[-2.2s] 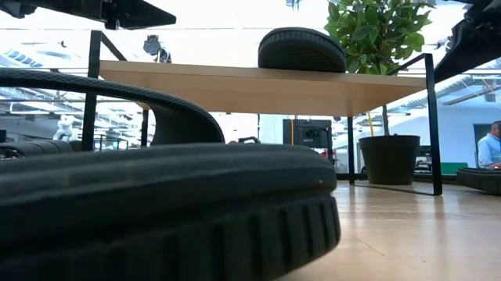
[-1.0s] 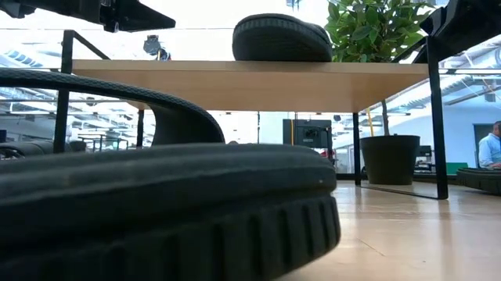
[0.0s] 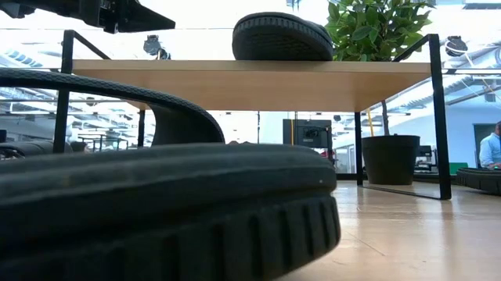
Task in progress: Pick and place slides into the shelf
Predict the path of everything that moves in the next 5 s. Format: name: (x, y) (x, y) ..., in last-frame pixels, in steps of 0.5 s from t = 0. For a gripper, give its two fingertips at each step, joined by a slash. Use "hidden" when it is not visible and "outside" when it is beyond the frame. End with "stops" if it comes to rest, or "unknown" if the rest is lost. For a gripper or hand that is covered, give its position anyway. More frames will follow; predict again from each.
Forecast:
black slide sandal: (282, 38) (282, 38) (282, 38) (282, 38) (282, 38) (282, 38) (281, 38) (279, 36) (278, 30) (279, 16) (304, 3)
robot's left gripper: (175, 24)/(174, 24) (174, 24)/(174, 25) (174, 23)/(174, 23) (223, 4)/(222, 5) (270, 10)/(270, 14) outside/(256, 8) (262, 10)/(262, 34) (270, 30)/(268, 50) (266, 31)/(266, 32) outside outside
robot's right gripper: outside outside (433, 0)/(433, 0) outside outside stops

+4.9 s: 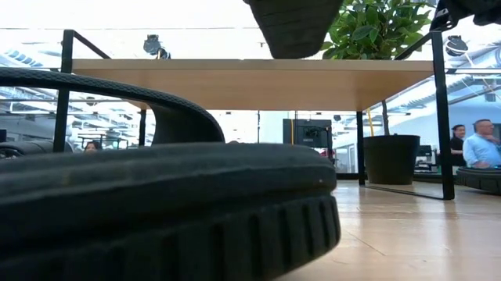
black slide sandal: (296, 4) (329, 3) (332, 8) (334, 16) (333, 20) (335, 20) (336, 29) (336, 33) stops
robot's left gripper: outside outside outside outside outside outside (305, 19)/(305, 19) (307, 22)/(312, 31) (305, 9)/(316, 31) outside outside

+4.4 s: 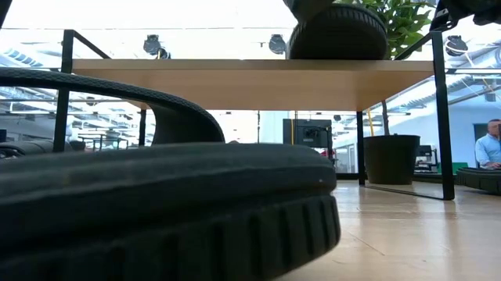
robot's left gripper: outside/(321, 8) outside outside outside outside outside outside outside outside outside outside

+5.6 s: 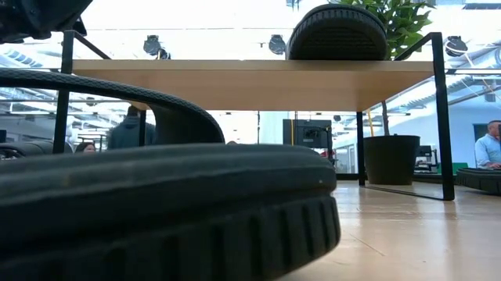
robot's left gripper: outside outside outside (90, 2)/(87, 1) (90, 7)/(88, 7) (90, 10)/(88, 10) (90, 10)/(88, 10) (90, 10)/(88, 9) outside outside outside

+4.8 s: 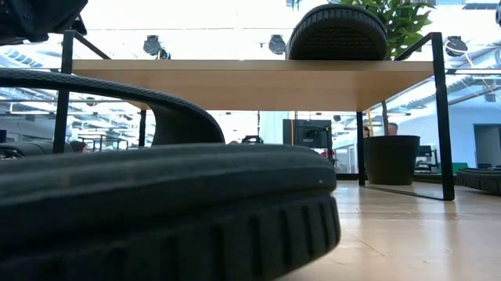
robot's left gripper: outside outside outside outside outside outside outside (8, 80)/outside outside outside (50, 96)/outside

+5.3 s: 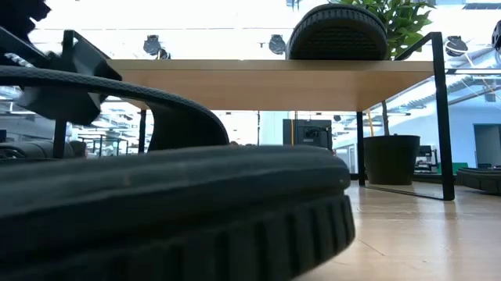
black slide sandal: (152, 194) (153, 197) (161, 132) (169, 67) (176, 2) (196, 11) (212, 20) (217, 27) (220, 31) stops
robot's left gripper: (93, 114)/outside (47, 113)/outside outside outside outside (166, 21)/(166, 21) outside (188, 18)/(188, 18) (200, 30)/(198, 28) (213, 51)/(201, 39) (220, 59)/(194, 36)

